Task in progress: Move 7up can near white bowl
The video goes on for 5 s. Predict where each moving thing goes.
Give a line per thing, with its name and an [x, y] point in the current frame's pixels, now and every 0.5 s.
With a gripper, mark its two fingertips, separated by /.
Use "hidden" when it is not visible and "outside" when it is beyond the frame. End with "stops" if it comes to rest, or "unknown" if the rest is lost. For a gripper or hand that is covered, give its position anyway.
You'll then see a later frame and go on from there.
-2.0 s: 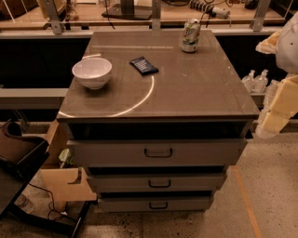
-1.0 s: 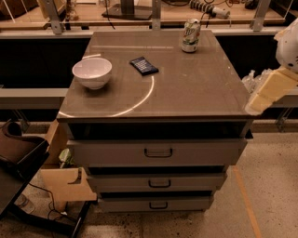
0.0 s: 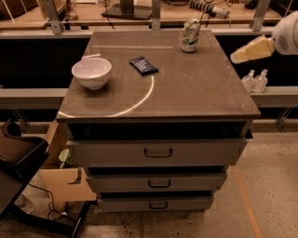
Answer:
7up can: [191, 36] [191, 36] [191, 36] [191, 36] [191, 36] [191, 36] [191, 36] [190, 36] [187, 36] [185, 36] [184, 36]
robot gripper: [233, 58]/[253, 42] [223, 53]/[239, 40] [223, 52]/[239, 40] [213, 42]/[222, 34] [203, 33]/[210, 27] [195, 31]/[201, 24] [186, 33]/[191, 25] [179, 33]/[184, 26] [177, 34]/[182, 27] [176, 35]/[180, 28] [176, 35]/[179, 29]

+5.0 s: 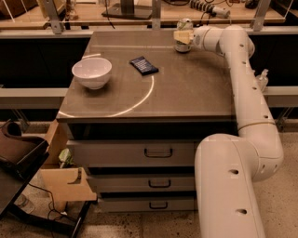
7up can: [184, 36] [184, 33] [187, 23] [195, 7] hidden hidden [188, 25] [168, 54] [154, 67] [142, 73] [133, 73]
robot gripper: [176, 35]/[179, 29] [175, 33]/[178, 28] [177, 23]/[181, 19] [184, 7]/[188, 3] outside outside [173, 26]/[178, 19] [156, 56]/[160, 48] [143, 69]/[147, 61] [132, 75]/[136, 66] [123, 77]/[130, 65]

